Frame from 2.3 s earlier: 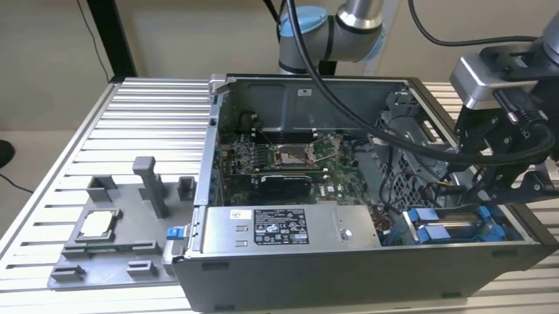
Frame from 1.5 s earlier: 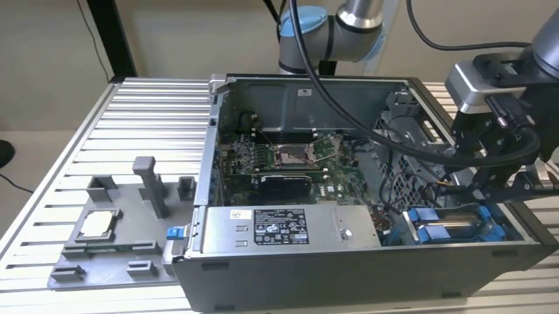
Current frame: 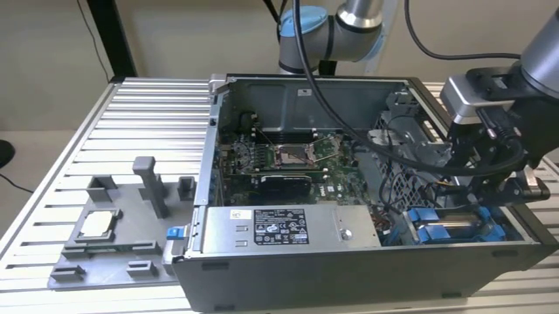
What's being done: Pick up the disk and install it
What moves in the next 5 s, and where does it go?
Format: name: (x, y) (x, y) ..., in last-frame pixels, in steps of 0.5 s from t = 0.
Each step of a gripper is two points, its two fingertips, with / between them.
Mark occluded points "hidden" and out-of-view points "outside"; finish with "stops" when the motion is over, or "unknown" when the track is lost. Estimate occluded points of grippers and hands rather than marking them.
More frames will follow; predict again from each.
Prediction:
gripper: (448, 153)/(476, 208) (448, 154)/(475, 209) (448, 154)/(475, 209) (447, 155)/(474, 210) (447, 155)/(474, 210) (447, 156)/(474, 211) (447, 156)/(474, 211) (455, 186)/(455, 186) stops

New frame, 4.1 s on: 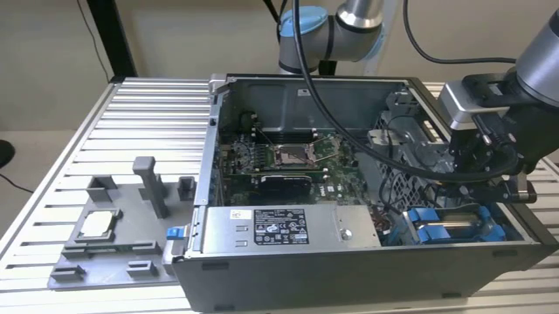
power cable with black connector: (441, 186) (441, 186) (441, 186) (440, 187) (440, 187) (442, 188) (444, 189) (445, 190) (447, 191) stops
gripper: (455, 187)/(455, 187) (455, 186)/(455, 186) (455, 186)/(455, 186) (453, 187)/(453, 187) (452, 188)/(452, 188) (454, 189)/(454, 189) (458, 191)/(458, 191) (462, 193)/(462, 193) (464, 194)/(464, 194) stops

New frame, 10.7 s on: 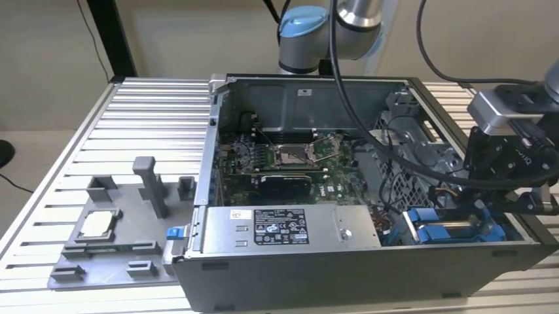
gripper: (467, 202)/(467, 202) (466, 202)/(466, 202) (466, 202)/(466, 202) (466, 203)/(466, 203) (466, 204)/(466, 204) (465, 207)/(465, 207) (465, 207)/(465, 207) (464, 207)/(464, 207) (457, 176)/(489, 228) (465, 166)/(499, 219) (465, 165)/(500, 218)

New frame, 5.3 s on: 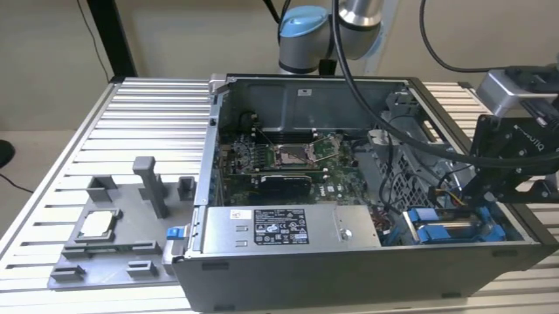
gripper: (472, 185)/(483, 202) (475, 195)/(475, 195) (475, 195)/(475, 195) (476, 194)/(476, 194) (476, 194)/(476, 194) (476, 193)/(476, 193) (476, 193)/(476, 193) (468, 163)/(502, 216) (481, 162)/(517, 215) (494, 193)/(494, 193) (481, 172)/(505, 208)

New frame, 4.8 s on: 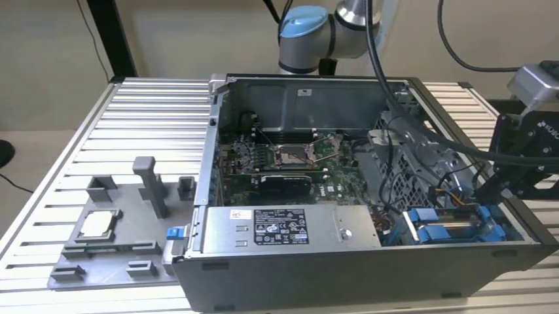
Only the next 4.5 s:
gripper: (489, 193)/(489, 193) (479, 162)/(516, 215) (481, 163)/(518, 216) (479, 160)/(513, 212) (475, 158)/(508, 209) (473, 158)/(507, 210) stops

